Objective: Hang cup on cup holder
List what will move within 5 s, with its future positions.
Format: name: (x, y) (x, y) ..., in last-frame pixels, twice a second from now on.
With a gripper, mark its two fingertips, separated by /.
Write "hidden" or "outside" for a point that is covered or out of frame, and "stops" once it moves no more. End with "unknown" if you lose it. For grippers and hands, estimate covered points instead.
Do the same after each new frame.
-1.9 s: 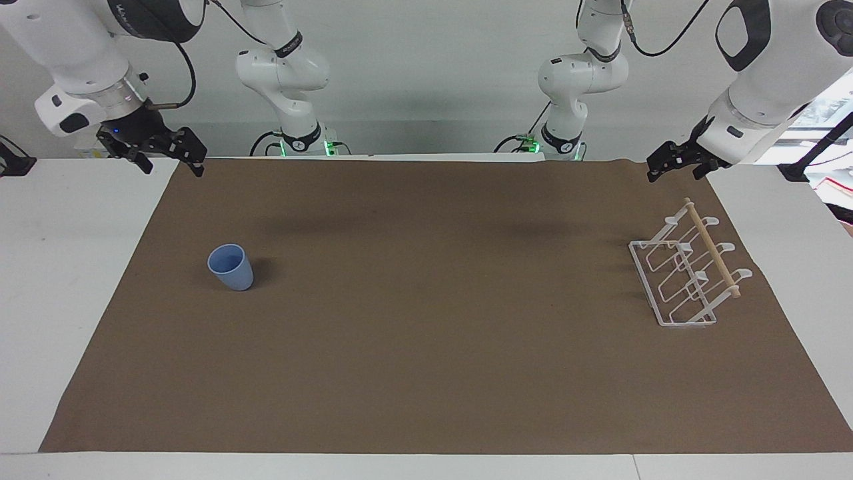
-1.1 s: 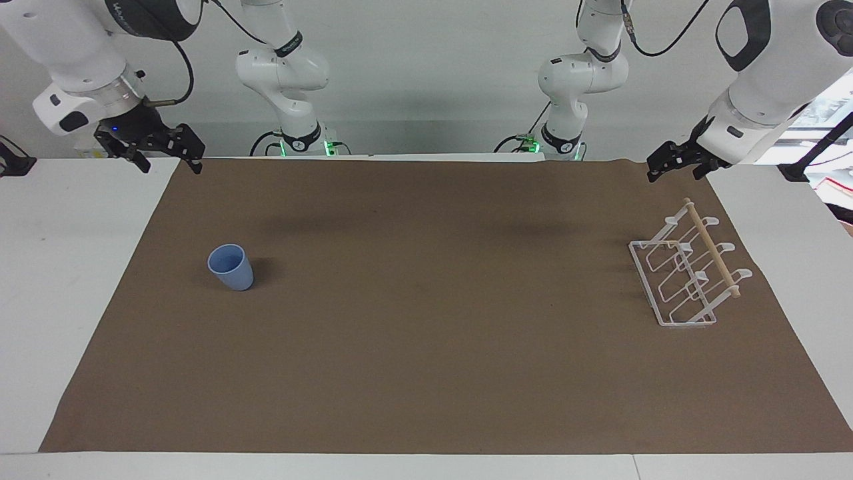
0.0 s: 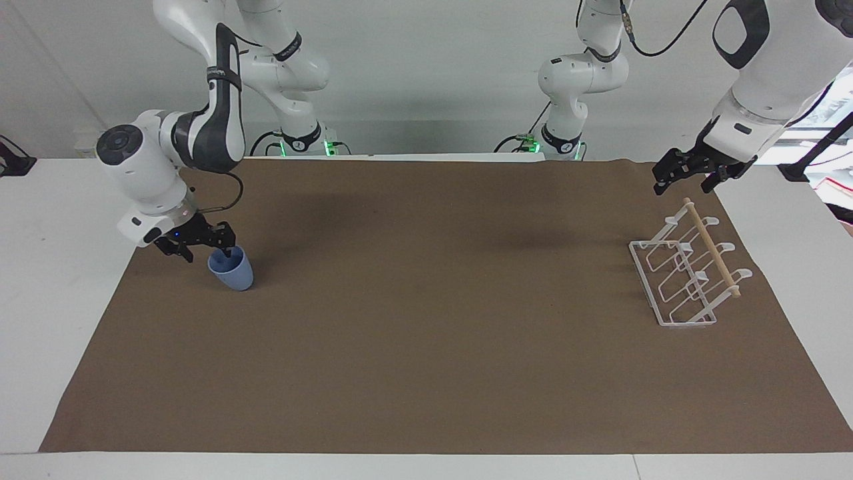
blue plastic cup: (231, 267) (231, 267) (240, 249) (317, 212) (394, 183) (442, 169) (457, 167) (460, 167) (465, 171) stops
robot's left gripper: (660, 190)/(704, 188) (664, 194)/(708, 192) (661, 195)/(705, 193) (654, 196)/(698, 194) (606, 221)/(633, 213) (533, 221)/(544, 196) (551, 204)/(547, 172) (543, 199)/(533, 166) (508, 192)/(500, 160) (487, 205)/(480, 171) (471, 204)/(467, 172)
robot's right gripper: (192, 259)/(228, 255) (209, 264)/(224, 262) (215, 253)/(217, 253) (299, 215)/(301, 214) (383, 188)/(384, 187) (439, 171)/(440, 170) (440, 177)/(440, 176) (445, 174)/(446, 173) (451, 178)/(451, 177) stops

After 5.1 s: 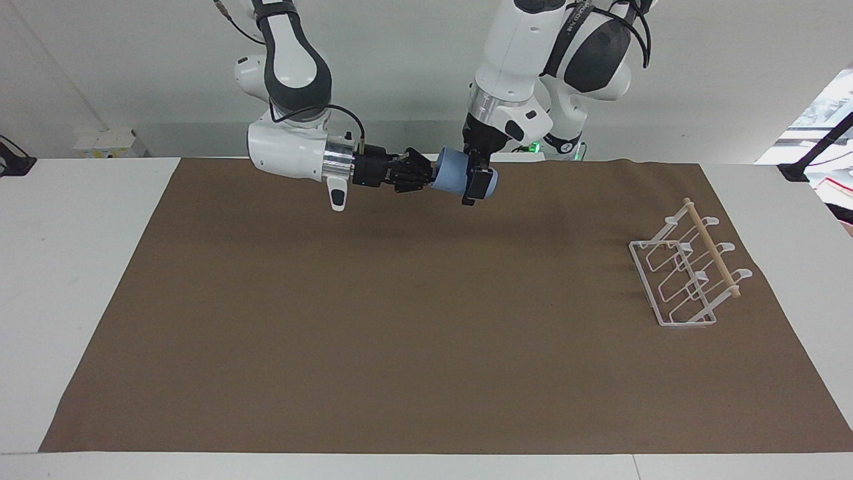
blue plastic cup: (465, 173) (464, 173) (475, 176) (540, 184) (614, 194) (677, 224) (709, 242) (712, 257) (714, 264) (713, 268) (710, 273)
robot's left gripper: (468, 202)/(465, 170) (462, 200)/(461, 174) (472, 201)/(471, 174) (543, 208)/(541, 181) (632, 218)/(626, 187) (705, 249)/(689, 217) (729, 254)/(709, 224) (736, 271)/(718, 240) (734, 279)/(717, 248) (740, 280)/(722, 249) (732, 288)/(717, 257)
robot's right gripper: (449, 180)/(450, 179) (448, 181)/(449, 180) (448, 182)/(452, 177) (422, 195)/(437, 174) (297, 224)/(330, 210) (187, 190)/(233, 185) (143, 156)/(193, 157) (145, 156)/(194, 157) (148, 154)/(197, 156) stops

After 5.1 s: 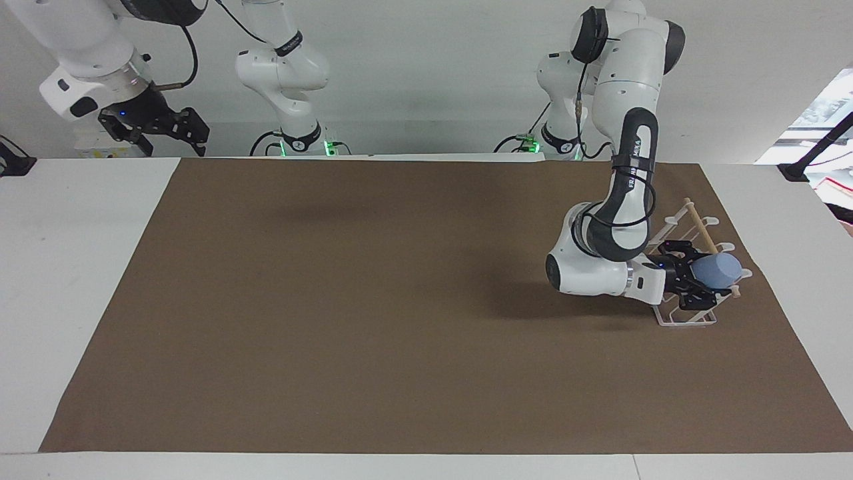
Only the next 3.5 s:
blue plastic cup: (709, 275) (703, 280) (689, 292) stops
robot's left gripper: (730, 290)/(715, 259) (724, 295)/(710, 263) (733, 292)/(714, 255) (746, 268)/(721, 231) (778, 211)/(750, 173) (798, 187)/(779, 146) (749, 201)/(752, 161) (732, 201)/(758, 170)

